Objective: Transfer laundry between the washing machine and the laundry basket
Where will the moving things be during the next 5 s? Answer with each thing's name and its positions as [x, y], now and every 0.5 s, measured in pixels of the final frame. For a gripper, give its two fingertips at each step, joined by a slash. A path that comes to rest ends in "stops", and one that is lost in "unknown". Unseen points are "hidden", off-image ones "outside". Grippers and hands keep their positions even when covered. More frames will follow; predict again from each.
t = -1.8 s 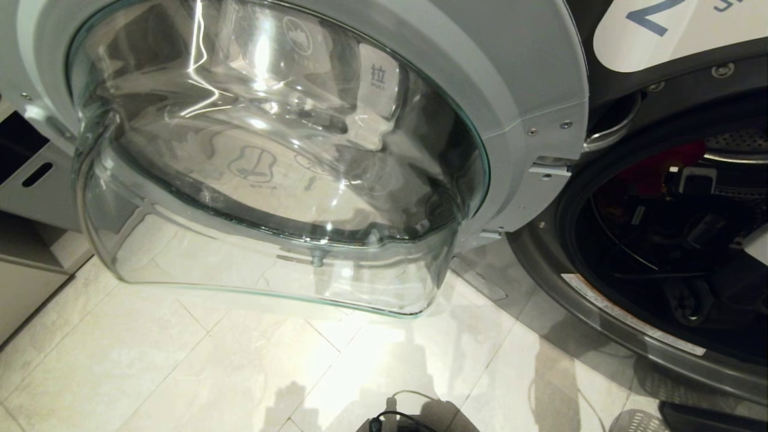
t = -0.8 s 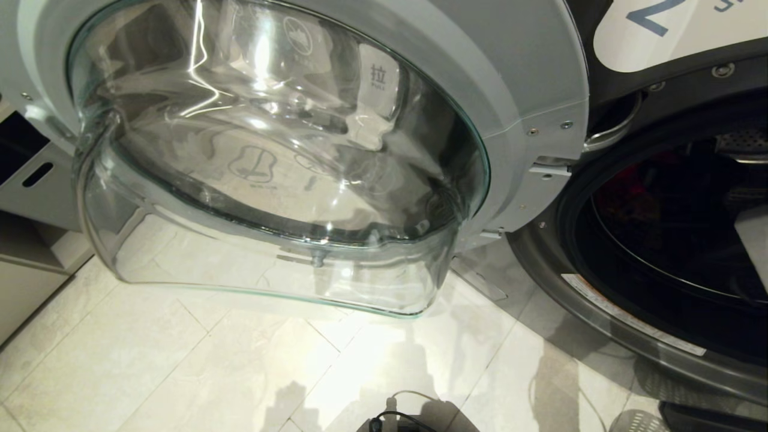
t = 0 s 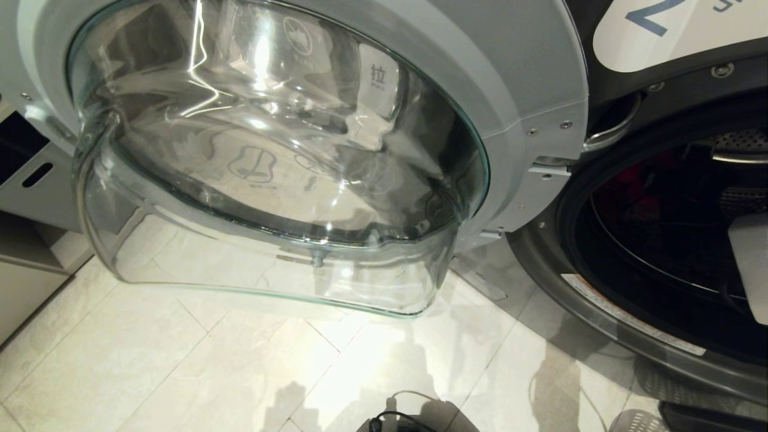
red garment: [648, 178] [648, 178] [648, 178] [648, 178] [647, 181] [645, 184] [644, 187] [646, 192] [649, 201] [651, 213] [658, 222]
robot's right gripper: [653, 166]/[710, 176] [645, 185]/[700, 194] [652, 190]/[690, 196] [668, 193]/[672, 194] [672, 191]/[677, 191] [675, 191]/[680, 191] [670, 193]/[676, 194] [666, 197]/[671, 198] [668, 205]/[673, 206] [665, 223]/[671, 223] [659, 237]/[665, 238]

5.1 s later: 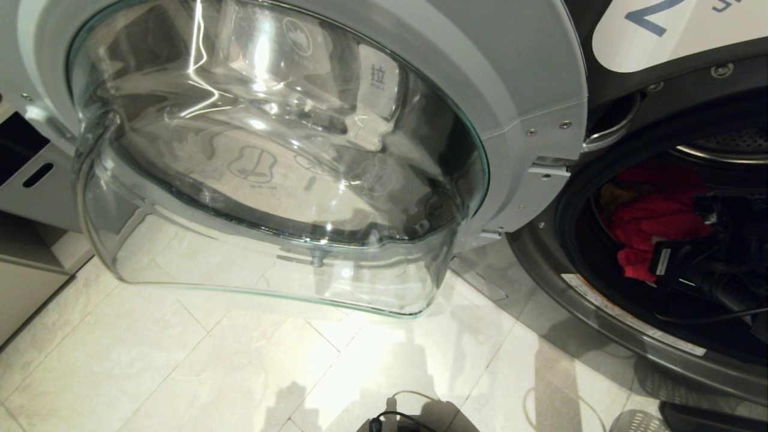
red garment: [660, 223] [669, 229] [679, 248] [689, 267] [704, 277] [719, 293] [719, 323] [714, 323] [715, 329] [717, 336] [716, 329]
yellow garment: [622, 202] [635, 209] [640, 225] [644, 240] [652, 260] [661, 290] [670, 343] [679, 372] [681, 389] [683, 394] [682, 384]
robot's right gripper: [660, 240]/[666, 240] [659, 255]/[665, 254] [672, 270]/[679, 270] [710, 288]/[717, 287] [759, 293]/[767, 291] outside outside outside stops

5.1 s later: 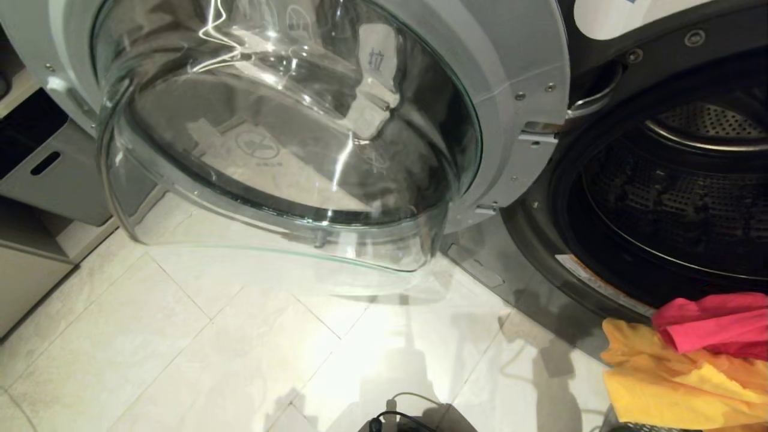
red garment: [716, 326] [716, 348] [708, 344] [708, 341] [708, 331] [691, 349] [674, 367] [671, 368] stops
yellow garment: [682, 380] [695, 401] [676, 400] [677, 395] [679, 391] [653, 400] [626, 409] [623, 409] [619, 409] [616, 408] [616, 401]
round gray washer door with glass window: [295, 119] [275, 113] [289, 114] [289, 115] [289, 115] [289, 115] [289, 115] [240, 136] [190, 157] [145, 179] [119, 206]

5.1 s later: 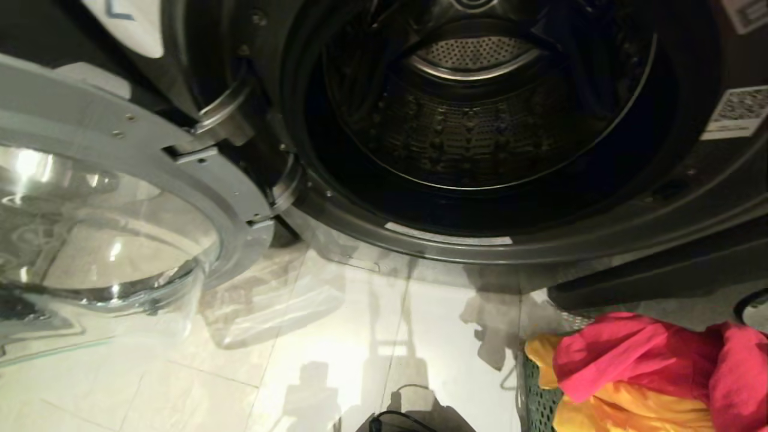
red garment: [667, 366] [669, 369] [665, 371] [678, 364] [671, 370] [675, 362] [602, 372] [561, 369] [535, 366] stops
yellow garment: [616, 400] [615, 401] [608, 401] [641, 401] [618, 404] [625, 398] [570, 395] [547, 388] [535, 383] stops
round gray washer door with glass window: [115, 210] [62, 322] [56, 330] stops

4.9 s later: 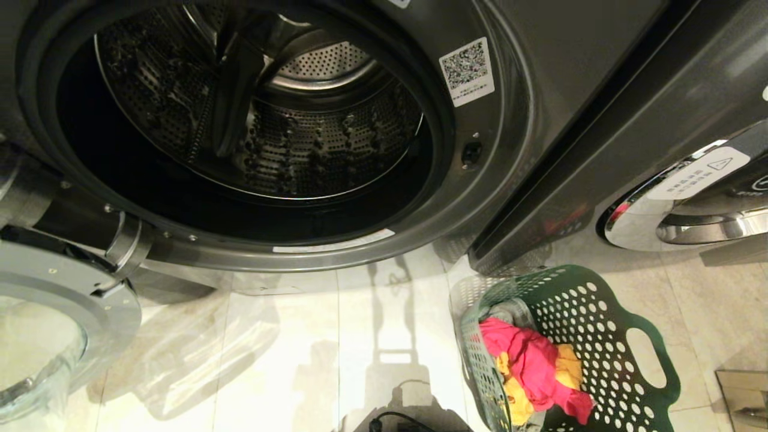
red garment: [534, 367] [530, 378] [522, 389] [515, 399] [510, 408] [506, 418] [503, 422] [503, 417] [506, 408] [507, 408] [519, 412]
yellow garment: [535, 384] [530, 394] [529, 403] [528, 411] [529, 419] [532, 425] [540, 428] [533, 424] [524, 416] [525, 417] [540, 421]
round gray washer door with glass window: [58, 329] [69, 325] [76, 322] [84, 319] [91, 319] [98, 321] [102, 322] [106, 316] [113, 306] [114, 305] [126, 292]

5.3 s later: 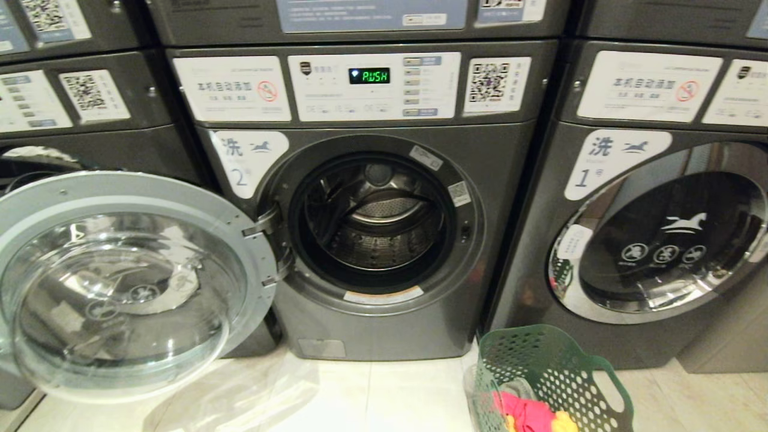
red garment: [526, 414] [561, 427] stops
round gray washer door with glass window: [132, 284] [223, 245] [227, 245] [227, 245] [226, 245] [225, 244] [224, 244] [224, 245] [220, 251] [216, 258] [214, 262]
robot's left gripper: outside outside outside outside outside [63, 103]/[65, 102] [104, 125]/[106, 124] [131, 151]/[132, 151] [138, 165]/[139, 164] [146, 169]/[148, 168] [158, 175]/[159, 174]

